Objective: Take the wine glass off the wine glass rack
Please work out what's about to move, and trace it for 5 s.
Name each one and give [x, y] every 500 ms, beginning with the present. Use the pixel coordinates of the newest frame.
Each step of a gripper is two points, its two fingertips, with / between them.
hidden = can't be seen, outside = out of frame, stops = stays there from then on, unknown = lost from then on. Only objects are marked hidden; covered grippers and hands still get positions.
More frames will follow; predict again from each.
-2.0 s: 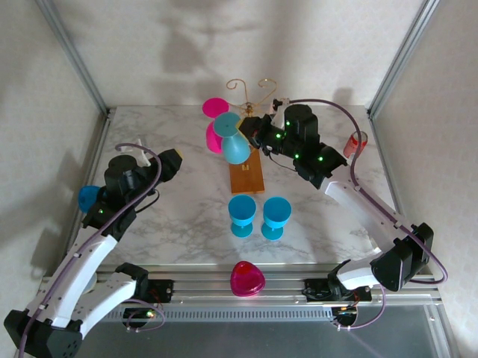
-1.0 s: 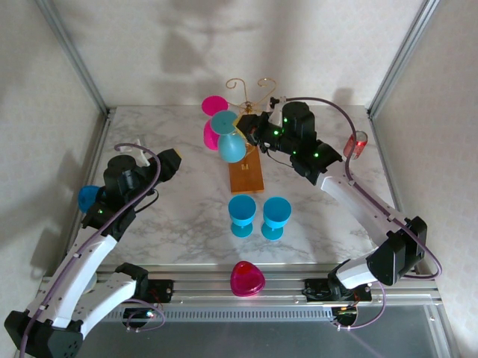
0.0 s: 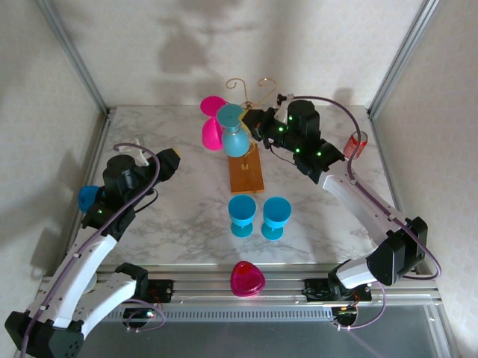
teal wine glass: [233, 131] [239, 133] [244, 136] [247, 145] [243, 155] [238, 166] [221, 173] [199, 185] [193, 197] stops
robot's left gripper: [167, 155]/[176, 150] [167, 155]/[175, 151] [167, 155]/[176, 151] [167, 157]/[175, 153] [165, 160]/[173, 155] [157, 170]/[166, 165] [152, 179]/[161, 173] [144, 192]/[156, 184] [141, 198]/[155, 189] [147, 200]/[160, 192] [156, 205]/[168, 197]
robot's right gripper: [240, 118]/[240, 118] [246, 121]/[246, 121] [251, 123]/[251, 123] [257, 132]/[257, 132] [256, 141]/[256, 141] [247, 155]/[247, 155] [225, 162]/[225, 162] [199, 180]/[199, 180] [190, 197]/[190, 197] [187, 205]/[187, 205] [183, 213]/[183, 213]

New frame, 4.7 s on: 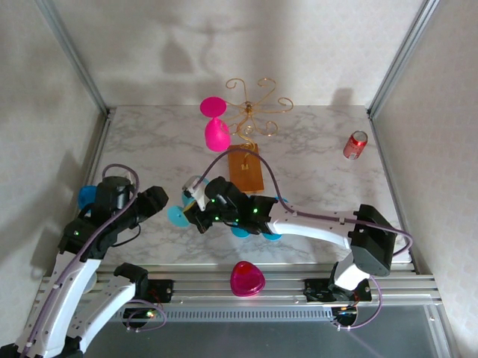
teal wine glass: [189, 200] [192, 194] [192, 189] [190, 186] [190, 186] [191, 186] [192, 186] [192, 186] [190, 186] [191, 186] [195, 187]
robot's left gripper: [151, 201]/[164, 193] [159, 209]/[170, 202] [163, 215]/[175, 207] [170, 218]/[180, 210] [172, 216]/[181, 208] [173, 216]/[182, 208] [176, 213]/[182, 207] [177, 214]/[182, 208] [176, 214]/[181, 208] [178, 214]/[182, 208] [180, 213]/[182, 210]

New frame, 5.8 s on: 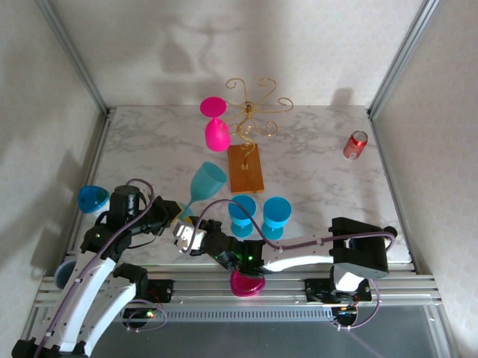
teal wine glass: [202, 190] [198, 189] [194, 188] [193, 188] [193, 187] [195, 188] [197, 190] [200, 191] [202, 194] [205, 197] [208, 198]
robot's left gripper: [181, 209]/[182, 209] [177, 209]/[178, 208] [176, 206]/[176, 206] [175, 206]/[175, 205] [174, 205]/[174, 205] [174, 205]/[175, 205] [175, 206]/[175, 205] [171, 206]/[175, 201] [155, 202]/[162, 195] [149, 202]/[157, 194] [149, 201]/[157, 193]
robot's right gripper: [183, 223]/[185, 220] [179, 218]/[185, 210] [198, 203]/[208, 192] [202, 186]/[218, 176] [192, 189]/[206, 179] [191, 189]/[198, 184] [195, 188]/[195, 188] [198, 189]/[198, 189] [204, 190]/[204, 190] [200, 199]/[200, 199] [203, 201]/[203, 201]

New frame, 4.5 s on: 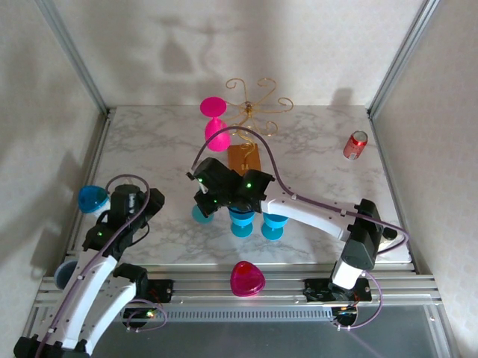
robot's left gripper: [149, 202]/[157, 194] [149, 201]/[157, 193] [149, 201]/[157, 193] [149, 200]/[157, 192] [149, 200]/[157, 192] [149, 200]/[157, 192] [149, 200]/[157, 192] [149, 196]/[157, 188] [152, 168]/[161, 161] [159, 150]/[168, 143] [167, 135]/[176, 128]
robot's right gripper: [200, 199]/[200, 199] [203, 201]/[203, 201] [205, 201]/[205, 201] [205, 201]/[205, 201] [202, 203]/[205, 200] [200, 204]/[208, 199] [198, 201]/[208, 194] [196, 192]/[208, 184] [209, 157]/[224, 152] [224, 131]/[238, 129] [222, 103]/[234, 107]

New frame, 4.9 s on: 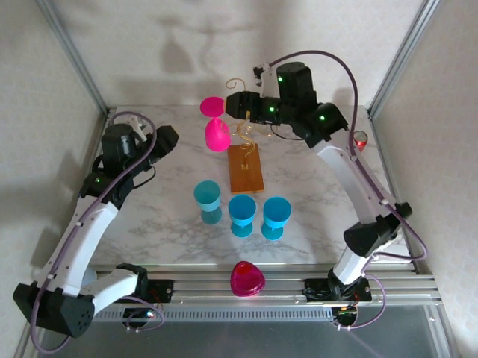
robot's left gripper: [165, 138]/[175, 131] [166, 133]/[176, 126] [164, 131]/[173, 124] [161, 130]/[170, 123] [160, 131]/[169, 124] [159, 131]/[167, 124] stops
robot's right gripper: [225, 106]/[238, 109] [220, 99]/[232, 103] [220, 100]/[231, 104] [219, 103]/[230, 107] [219, 102]/[228, 105] [218, 102]/[228, 106] [217, 104]/[226, 108] [217, 105]/[223, 108] [218, 107]/[222, 109] stops

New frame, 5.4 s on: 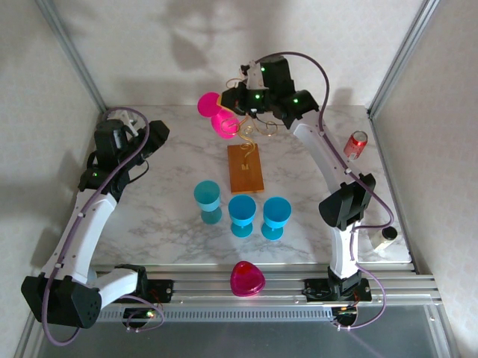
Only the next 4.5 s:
robot's right gripper: [219, 103]/[219, 103] [218, 99]/[218, 99] [215, 100]/[215, 100] [217, 97]/[217, 97] [221, 94]/[221, 94] [227, 94]/[227, 94] [229, 97]/[229, 97] [229, 97]/[229, 97] [228, 100]/[228, 100] [229, 102]/[229, 102]

